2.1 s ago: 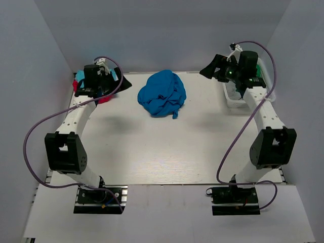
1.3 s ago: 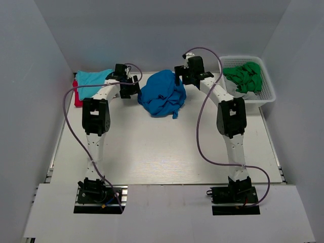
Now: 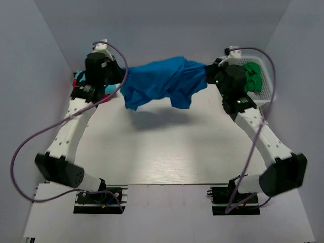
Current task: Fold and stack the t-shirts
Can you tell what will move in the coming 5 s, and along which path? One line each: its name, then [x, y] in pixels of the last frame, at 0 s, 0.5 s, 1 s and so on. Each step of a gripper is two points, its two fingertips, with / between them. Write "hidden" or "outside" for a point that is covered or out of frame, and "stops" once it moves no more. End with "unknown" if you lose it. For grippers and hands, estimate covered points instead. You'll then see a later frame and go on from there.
blue t-shirt: [163, 82] [164, 95] [162, 97] [156, 112] [158, 124] [158, 124] [158, 124] [159, 124] [161, 124] [162, 127] [161, 129]
robot's left gripper: [123, 72]/[123, 72] [95, 69]/[95, 69] [84, 73]/[84, 73] [123, 73]/[123, 73] [119, 109]/[134, 103] [118, 139]/[134, 132] [122, 164]/[137, 158] [126, 149]/[138, 145] [135, 144]/[135, 144] [129, 150]/[129, 150] [127, 153]/[127, 153]
robot's right gripper: [208, 66]/[208, 66] [251, 66]/[251, 66] [263, 77]/[263, 77] [224, 84]/[224, 84] [198, 105]/[213, 106] [180, 114]/[194, 109] [177, 135]/[190, 128] [175, 140]/[188, 133] [167, 151]/[180, 142] [155, 160]/[167, 149] [158, 156]/[159, 155]

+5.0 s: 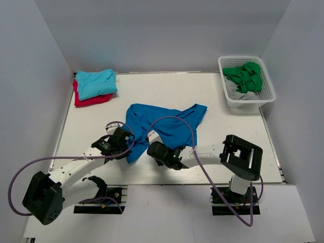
blue t-shirt: [161, 129] [161, 128] [163, 134] [169, 126] [174, 119] [165, 123] [157, 127] [159, 126] [159, 120] [155, 119] [154, 119]
robot's left gripper: [127, 153]/[127, 153] [128, 143]/[128, 143] [117, 108]/[117, 108] [76, 119]/[76, 119] [72, 122]/[72, 122] [82, 105]/[82, 105] [96, 101]/[96, 101] [107, 93]/[107, 93] [105, 92]/[105, 92] [99, 100]/[112, 89] [128, 108]/[143, 102]
robot's right gripper: [157, 156]/[159, 155] [175, 139]/[175, 139] [217, 101]/[217, 101] [263, 79]/[263, 79] [267, 76]/[267, 76] [249, 70]/[249, 70] [218, 83]/[218, 83] [206, 72]/[206, 72] [189, 68]/[189, 68] [170, 83]/[183, 79] [180, 104]/[193, 103]

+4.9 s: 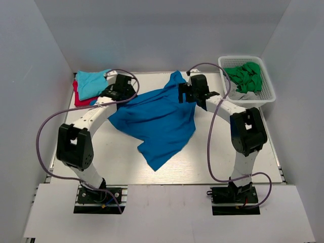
blue t-shirt: [154, 119] [154, 119] [153, 124] [157, 126] [157, 127] [157, 127] [157, 127] [157, 127] [157, 127] [160, 124] [177, 115]
robot's left gripper: [116, 104]/[131, 95] [133, 120]/[148, 116] [136, 117]/[151, 115] [139, 116]/[156, 117] [158, 148]/[173, 157] [157, 155]/[172, 163] [159, 156]/[173, 167] [158, 159]/[170, 167] [164, 161]/[164, 161] [155, 160]/[155, 160] [153, 127]/[153, 127]
robot's right gripper: [179, 98]/[193, 95] [177, 116]/[190, 115] [177, 137]/[190, 138] [186, 139]/[202, 141] [202, 136]/[218, 139] [199, 134]/[215, 137] [197, 134]/[212, 136] [198, 135]/[214, 137] [193, 134]/[206, 135] [197, 131]/[197, 131] [208, 95]/[208, 95]

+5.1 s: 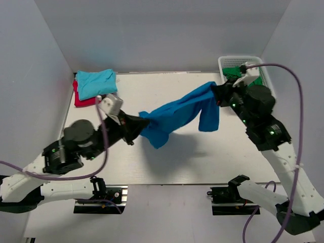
blue t-shirt: [182, 112] [195, 123] [204, 129] [192, 121] [175, 117] [174, 115] [174, 115] [172, 116] [166, 126] [167, 139] [167, 139]
robot's left gripper: [150, 121]/[150, 121] [149, 110]/[149, 110] [139, 104]/[139, 104] [147, 84]/[147, 84] [136, 73]/[136, 73] [121, 71]/[136, 68] [146, 84]/[161, 85] [137, 112]/[152, 112] [149, 153]/[163, 150] [150, 143]/[167, 144] [134, 134]/[152, 131]
robot's right gripper: [215, 86]/[215, 86] [266, 69]/[266, 69] [286, 70]/[286, 70] [214, 65]/[214, 65] [197, 62]/[197, 62] [185, 69]/[200, 68] [184, 113]/[197, 113] [185, 136]/[199, 137] [190, 122]/[204, 124] [194, 104]/[210, 105] [187, 143]/[201, 144]

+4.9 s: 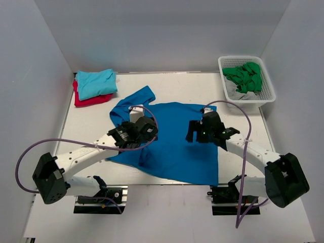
blue t-shirt: [167, 139] [168, 136] [171, 126] [172, 121] [172, 121] [172, 121] [170, 123] stops
robot's left gripper: [135, 135]/[153, 133] [131, 134]/[147, 130] [138, 123]/[154, 121] [132, 115]/[148, 112] [130, 117]/[145, 112] [132, 117]/[146, 113] [132, 116]/[146, 111] [132, 116]/[146, 111] [131, 117]/[145, 113] stops
robot's right gripper: [187, 137]/[201, 138] [189, 141]/[204, 143] [196, 120]/[210, 124] [178, 117]/[190, 115] [145, 144]/[157, 138] [147, 138]/[147, 138] [141, 163]/[141, 162] [137, 185]/[142, 168] [134, 164]/[146, 151] [128, 171]/[137, 158] [145, 171]/[155, 162]

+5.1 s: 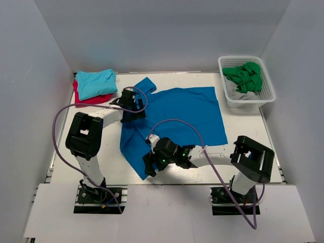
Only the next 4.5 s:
robot's left gripper: [129, 120]/[144, 116] [131, 113]/[146, 110] [138, 135]/[153, 132] [117, 138]/[133, 132] [106, 142]/[121, 134] [118, 123]/[134, 117] [129, 101]/[144, 99] [134, 92]/[148, 90] [128, 87]/[141, 82] [134, 81]/[147, 80]
robot's right gripper: [145, 172]/[155, 162] [162, 145]/[177, 140] [189, 137]/[204, 139] [194, 143]/[209, 146] [196, 143]/[211, 147] [194, 131]/[210, 133] [192, 125]/[207, 127] [190, 128]/[204, 129] [193, 125]/[207, 127] [194, 125]/[209, 127]

